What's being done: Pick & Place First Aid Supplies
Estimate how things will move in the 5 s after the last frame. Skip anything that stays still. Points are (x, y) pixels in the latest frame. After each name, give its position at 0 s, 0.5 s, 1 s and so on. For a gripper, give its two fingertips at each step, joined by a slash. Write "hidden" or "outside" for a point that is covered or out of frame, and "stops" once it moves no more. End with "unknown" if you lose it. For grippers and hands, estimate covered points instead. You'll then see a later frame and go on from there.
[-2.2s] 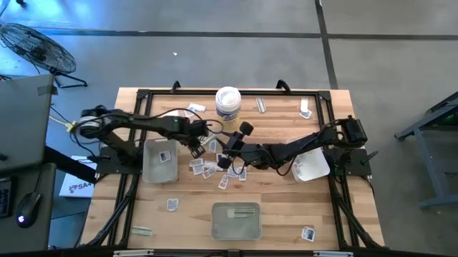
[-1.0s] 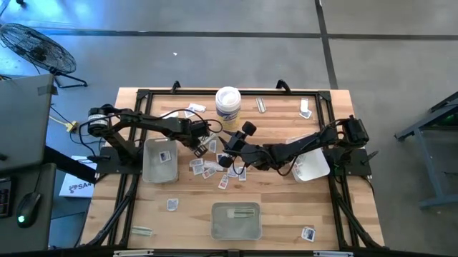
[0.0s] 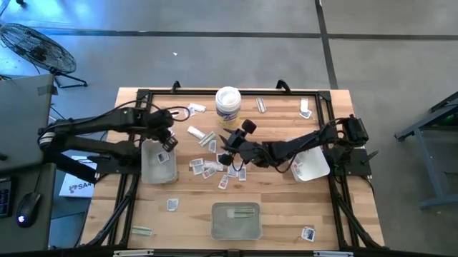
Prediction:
small blue-and-white packet: (170, 133) hidden (164, 155) (166, 154) (168, 153) (168, 153) (167, 153) (167, 153) (167, 153) hidden hidden
small blue-and-white packet: (222, 158) (222, 158) (222, 158) (222, 158) (222, 158) (222, 158) (222, 158) (223, 158) (223, 155) (189, 147) hidden
robot's left gripper: (170, 134)/(170, 134) (163, 153)/(163, 153) (166, 150)/(168, 152) (176, 144)/(178, 148) (204, 150)/(205, 155) (221, 158)/(220, 164) (221, 159)/(221, 164) (222, 159)/(222, 161) (223, 158)/(223, 158) (189, 148)/(189, 148) (161, 153)/(161, 153)
robot's right gripper: (220, 135)/(223, 129) (220, 135)/(223, 130) (220, 135)/(223, 130) (217, 147)/(219, 141) (228, 158)/(230, 152) (248, 154)/(250, 148) (247, 155)/(249, 150) (246, 155)/(248, 150) stops

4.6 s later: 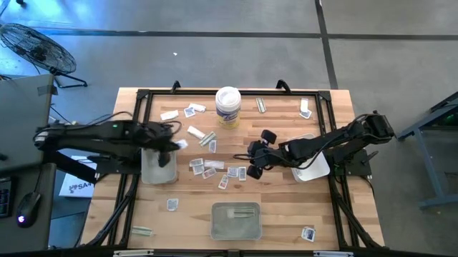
small blue-and-white packet: (181, 145) hidden hidden (170, 134) stops
robot's left gripper: (179, 147)/(179, 147) (161, 153)/(161, 153) (168, 154)/(168, 154) (169, 157)/(169, 157) (171, 154)/(171, 154) (167, 149)/(169, 151) stops
robot's right gripper: (245, 154)/(248, 148) (243, 154)/(245, 148) (242, 157)/(244, 152) (242, 157)/(244, 152) (241, 158)/(243, 152) (241, 158)/(243, 153) (242, 168)/(244, 162) (245, 177)/(247, 171) stops

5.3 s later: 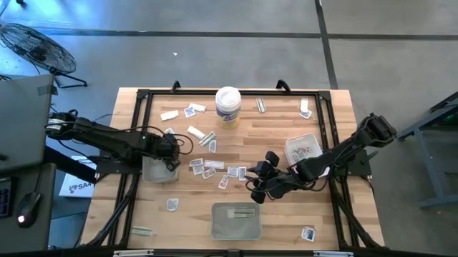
small blue-and-white packet: (308, 234) (308, 234) (308, 234) (308, 234) (307, 233) (306, 231) (277, 193) (248, 154) (239, 142) (235, 140) (236, 139)
robot's left gripper: (170, 151)/(174, 154) (171, 150)/(174, 154) (189, 144)/(191, 148) (190, 145)/(192, 149) (193, 145)/(196, 149) (194, 143)/(198, 147) (198, 146)/(201, 151) (207, 145)/(210, 151) (230, 141)/(233, 152) (235, 132)/(238, 141) (237, 140)/(237, 140)
robot's right gripper: (245, 176)/(247, 171) (256, 194)/(257, 188) (293, 228)/(295, 223) (308, 230)/(309, 225) (307, 229)/(307, 225) (306, 222)/(306, 221) (284, 191)/(284, 191) (252, 150)/(252, 150) (243, 138)/(243, 138) stops

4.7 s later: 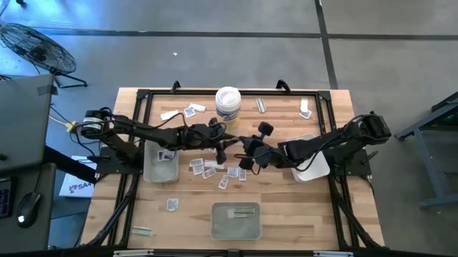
small blue-and-white packet: (235, 139) (237, 138) (200, 138) hidden hidden hidden (171, 162) stops
robot's left gripper: (237, 137)/(238, 140) (234, 140)/(234, 140) (183, 145)/(183, 145) (167, 163)/(167, 163) (168, 162)/(168, 162) (168, 150)/(171, 153) (177, 136)/(180, 140) (188, 111)/(192, 114) (194, 103)/(196, 107) (191, 105)/(193, 109) (186, 111)/(188, 115)
robot's right gripper: (240, 137)/(240, 137) (240, 136)/(241, 133) (243, 133)/(246, 127) (241, 134)/(244, 129) (240, 137)/(244, 131) (240, 139)/(243, 133) (239, 140)/(242, 134) (240, 146)/(242, 140) (240, 151)/(243, 145) stops

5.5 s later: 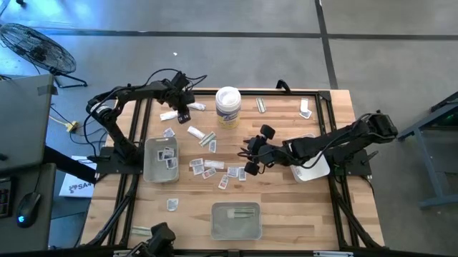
small blue-and-white packet: hidden hidden (185, 114) (185, 114) (185, 114) hidden hidden hidden (167, 152) stops
robot's left gripper: (188, 109)/(189, 113) (187, 107)/(189, 112) (185, 103)/(187, 106) (185, 107)/(187, 111) (186, 109)/(187, 111) (186, 111)/(186, 111) (184, 127)/(184, 127) (168, 149)/(168, 149) (169, 146)/(170, 147) (167, 144)/(170, 148) (191, 131)/(193, 135)

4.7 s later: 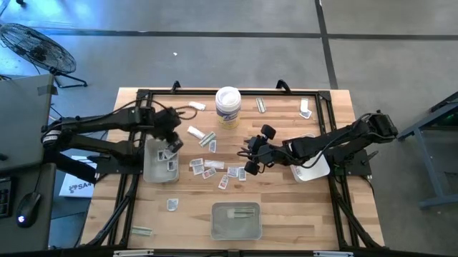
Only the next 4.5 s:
white gauze roll: (196, 133) (196, 133) (196, 133) (198, 135) (203, 142) (208, 149) (212, 161) (218, 176) (220, 174) (220, 171)
robot's left gripper: (176, 135)/(179, 138) (194, 130)/(195, 134) (189, 125)/(190, 131) (190, 126)/(190, 134) (190, 130)/(190, 133) (191, 138)/(191, 139) (207, 166)/(207, 166) (216, 171)/(215, 172) (218, 170)/(218, 171) (216, 165)/(215, 168)
robot's right gripper: (242, 147)/(244, 142) (242, 148)/(244, 142) (242, 149)/(244, 143) (242, 149)/(245, 143) (242, 149)/(245, 144) (241, 154)/(243, 148) (226, 170)/(226, 163) (222, 178)/(221, 172) (221, 172)/(221, 165) (222, 172)/(222, 171)

